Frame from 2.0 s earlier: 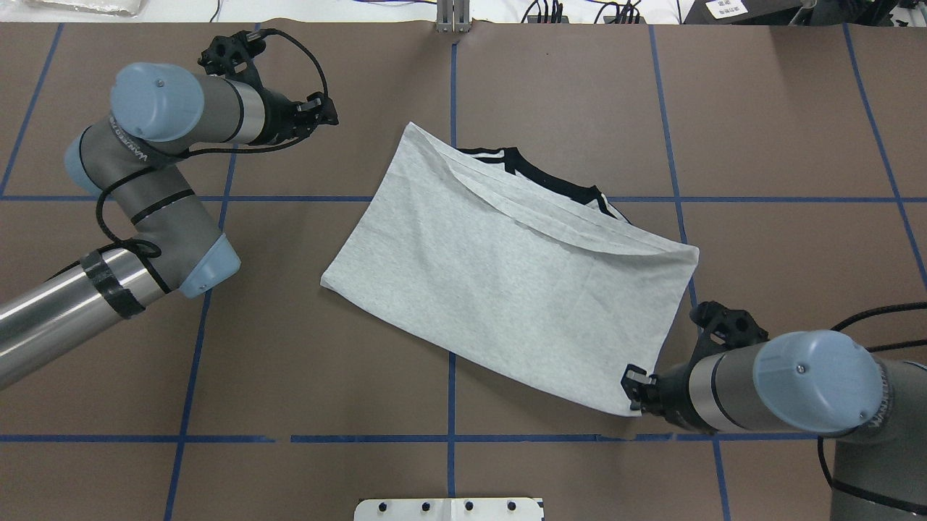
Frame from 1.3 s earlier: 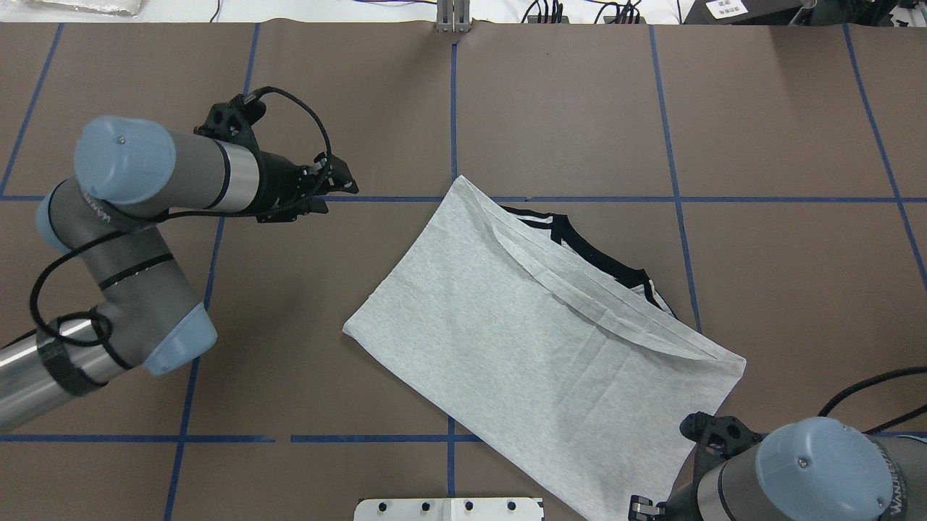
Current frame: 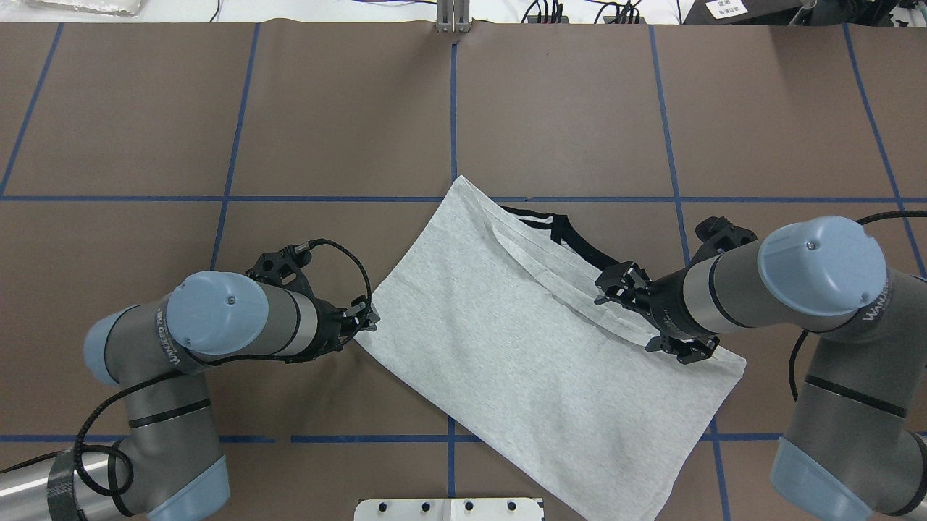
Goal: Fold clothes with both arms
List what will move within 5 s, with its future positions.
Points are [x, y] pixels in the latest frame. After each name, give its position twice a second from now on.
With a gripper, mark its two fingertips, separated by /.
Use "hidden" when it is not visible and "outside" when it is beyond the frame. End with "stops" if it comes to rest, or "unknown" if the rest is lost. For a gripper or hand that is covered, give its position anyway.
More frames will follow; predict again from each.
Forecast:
gray shirt with black trim: [549, 352] [548, 351] [536, 341] [505, 319] [474, 282] [444, 244] stops
robot's left gripper: [342, 343]/[374, 325] [355, 334]/[369, 327] [353, 308]/[354, 307] [334, 228]/[335, 228] [351, 138]/[352, 137] [357, 101]/[361, 100] [341, 104]/[368, 92] [339, 103]/[366, 91] [332, 109]/[359, 97] stops
robot's right gripper: [600, 301]/[647, 344] [600, 300]/[646, 342] [599, 299]/[645, 342] [599, 299]/[645, 341] [598, 290]/[643, 332] [576, 286]/[621, 326] [533, 305]/[577, 341] [515, 338]/[563, 361] [521, 349]/[543, 348] [527, 349]/[539, 347] [538, 347]/[538, 347]

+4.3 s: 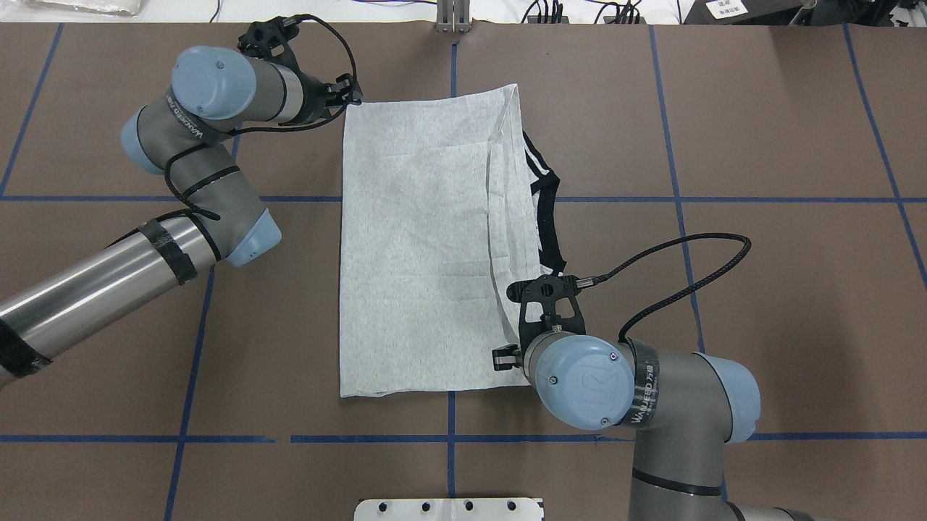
robot's left gripper: [331, 112]/[358, 100] [331, 113]/[359, 101] [333, 114]/[361, 102] [333, 114]/[362, 101] [333, 114]/[362, 101] [333, 114]/[362, 101] [333, 113]/[362, 101] [329, 125]/[358, 110] [340, 185]/[371, 164] [333, 228]/[365, 205] [334, 231]/[366, 208]
robot's right gripper: [525, 349]/[540, 347] [534, 348]/[535, 348] [555, 346]/[555, 346] [569, 355]/[569, 355] [556, 356]/[579, 357] [530, 346]/[578, 367] [533, 343]/[571, 382] [522, 341]/[557, 387] [521, 338]/[555, 384] [516, 338]/[550, 383] [515, 338]/[547, 381]

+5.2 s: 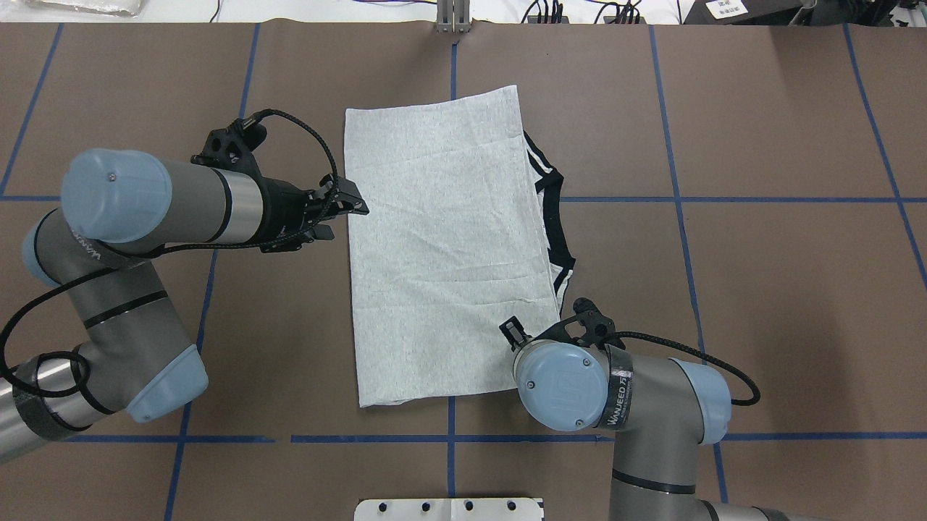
gray shirt with black trim: [452, 250] [452, 250] [452, 255] [453, 262] [453, 265] [453, 265] [456, 273] [460, 302] [459, 332] [457, 339] [457, 306]
robot's left gripper: [334, 231]/[366, 208] [334, 233]/[366, 209] [347, 277]/[379, 252] [352, 376]/[387, 348] [348, 426]/[384, 397] [357, 422]/[374, 409] [368, 414]/[369, 413] [358, 440]/[360, 439] [367, 482]/[368, 481] [367, 467]/[369, 465] [378, 360]/[379, 359]
robot's right gripper: [517, 339]/[545, 378] [526, 352]/[534, 363] [526, 361]/[529, 365] [526, 370]/[529, 375] [526, 375]/[529, 379] [525, 375]/[528, 379] [525, 383]/[528, 388] [530, 423]/[533, 428] [535, 456]/[539, 461] [543, 422]/[546, 427] [530, 334]/[533, 340]

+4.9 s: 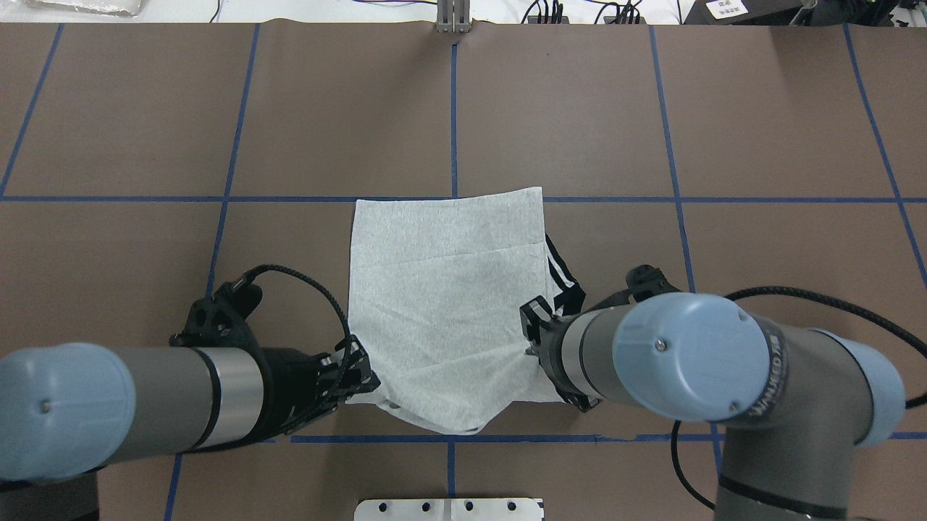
gray shirt with black trim: [456, 311] [458, 290] [458, 279] [458, 271] [459, 268] [459, 268] [459, 268] [459, 268] [459, 268] [447, 259] [430, 252]
robot's left gripper: [374, 385]/[375, 383] [375, 283]/[376, 282] [364, 223]/[365, 222] [352, 175]/[367, 166] [328, 150]/[361, 131] [327, 155]/[361, 139] [347, 198]/[370, 187] [362, 244]/[380, 237] [367, 253]/[380, 248] [365, 227]/[366, 227] [336, 210]/[336, 210]
robot's right gripper: [535, 355]/[538, 361] [525, 279]/[529, 284] [511, 243]/[515, 247] [502, 181]/[514, 193] [518, 109]/[560, 138] [549, 107]/[594, 133] [567, 108]/[612, 135] [571, 102]/[617, 130] [572, 100]/[618, 128] [581, 105]/[626, 133] [610, 114]/[656, 144]

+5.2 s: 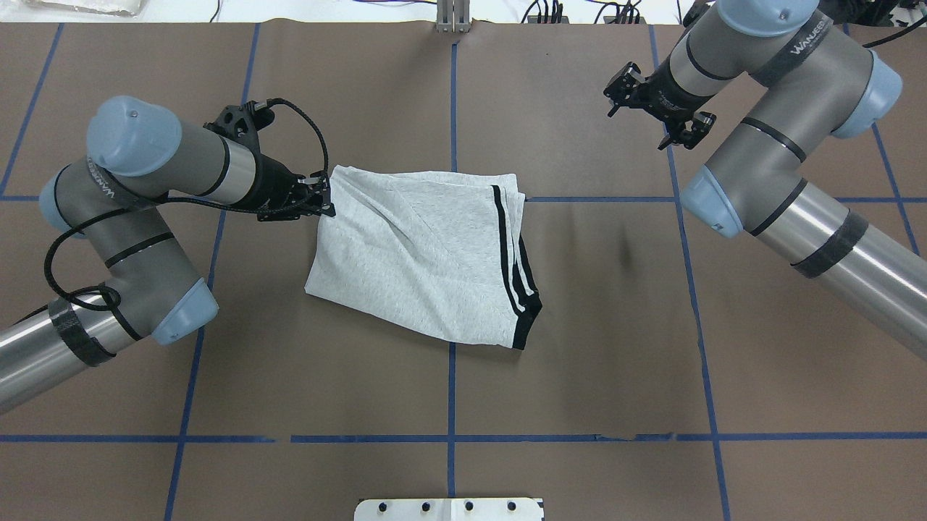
gray shirt with black trim: [426, 252] [426, 252] [426, 252] [426, 252] [426, 252] [426, 252] [409, 266] [413, 282] stops
robot's left gripper: [332, 212]/[333, 211] [302, 224]/[336, 209] [300, 228]/[335, 213] [320, 247]/[354, 235] [328, 262]/[359, 252] [331, 263]/[336, 261] [315, 292]/[317, 291] [333, 329]/[335, 328] [293, 323]/[329, 309] [237, 281]/[289, 278] [289, 255]/[320, 252]
robot's right gripper: [613, 115]/[659, 144] [616, 114]/[662, 144] [633, 125]/[680, 155] [635, 126]/[683, 157] [634, 126]/[681, 156] [629, 123]/[677, 155] [625, 123]/[673, 155] [624, 124]/[672, 156] [626, 125]/[675, 158] [648, 142]/[699, 174] [659, 153]/[712, 181]

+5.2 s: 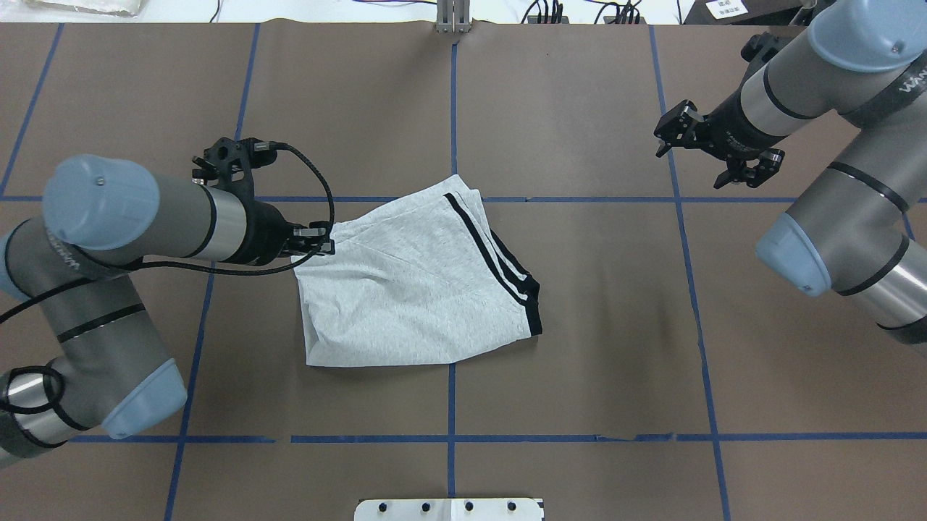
robot's left gripper: [322, 250]/[334, 248] [352, 286]/[352, 286] [328, 322]/[328, 322] [320, 359]/[320, 359] [279, 380]/[279, 380] [228, 326]/[229, 326] [108, 230]/[112, 232] outside/[5, 182] outside outside outside
robot's right gripper: [661, 154]/[714, 182] [661, 155]/[714, 183] [661, 155]/[713, 183] [661, 155]/[714, 183] [660, 155]/[713, 183] [674, 150]/[728, 175] [771, 146]/[831, 155] [900, 152]/outside outside outside outside

